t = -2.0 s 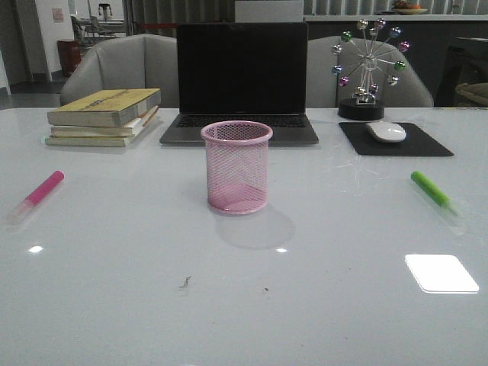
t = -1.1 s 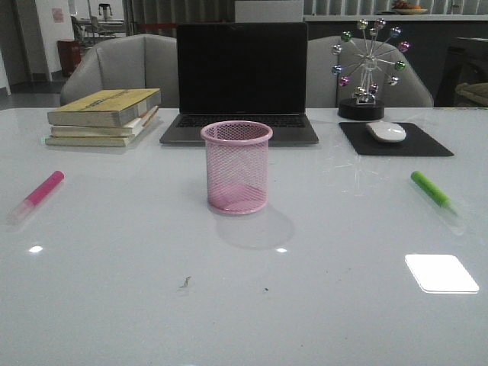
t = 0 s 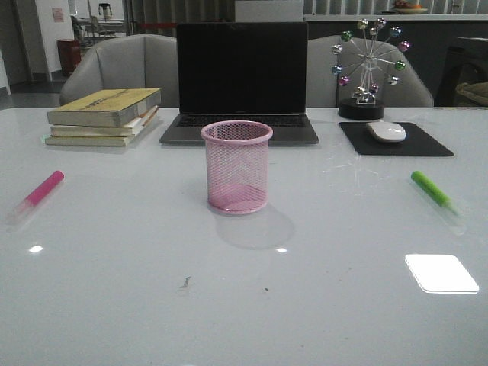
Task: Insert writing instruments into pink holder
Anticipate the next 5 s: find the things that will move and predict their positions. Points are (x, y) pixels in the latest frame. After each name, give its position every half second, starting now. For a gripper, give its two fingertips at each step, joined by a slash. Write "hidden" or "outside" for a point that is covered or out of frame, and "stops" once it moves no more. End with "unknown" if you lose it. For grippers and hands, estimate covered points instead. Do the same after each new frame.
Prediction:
green highlighter pen: (437, 200) (437, 200) (437, 200) (437, 200) (437, 200) (437, 200) (437, 200) (437, 200) (422, 164) (406, 125) (354, 50)
robot's right gripper: outside outside outside outside outside (476, 81)/outside (442, 140)/(479, 142) (436, 186)/(473, 188) (429, 200)/(464, 202) (428, 193)/(450, 195) (347, 47)/(367, 48)

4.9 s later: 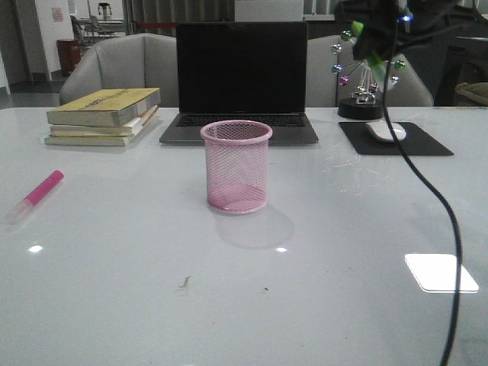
green highlighter pen: (372, 56) (251, 14) (234, 81) (231, 106) (232, 143) (233, 154) stops
robot's left gripper: outside outside outside outside outside outside outside outside outside outside (34, 171)/(67, 172)
robot's right gripper: (364, 65)/(383, 66) (241, 6)/(262, 9) (220, 83)/(239, 83) (222, 96)/(242, 96) (218, 118)/(248, 117) outside outside outside outside outside outside

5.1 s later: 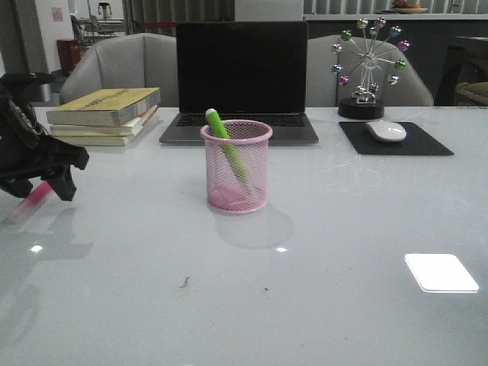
pink highlighter pen: (36, 197) (43, 196) (49, 196) (49, 196) (74, 100) (137, 55) (211, 22) (234, 43) (237, 74) (236, 119) (247, 156)
robot's left gripper: (34, 189)/(68, 190) (39, 199)/(66, 200) (40, 207)/(61, 208) (41, 208)/(56, 208) (66, 121)/(80, 120) (166, 28)/(179, 25) (235, 8)/(250, 4) (237, 64)/(251, 63) (238, 82)/(252, 81) (237, 114)/(250, 115) (238, 112)/(264, 113)

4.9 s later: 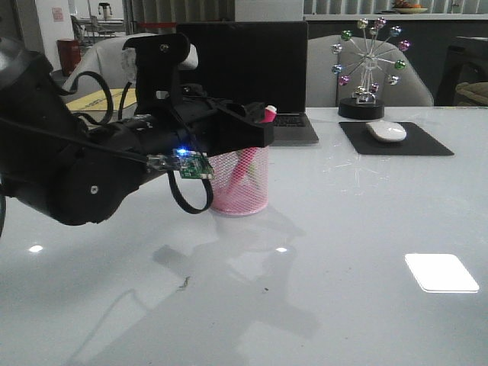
robot's left gripper: (238, 112)/(263, 113) (224, 54)/(251, 53) outside outside outside outside outside outside outside stops

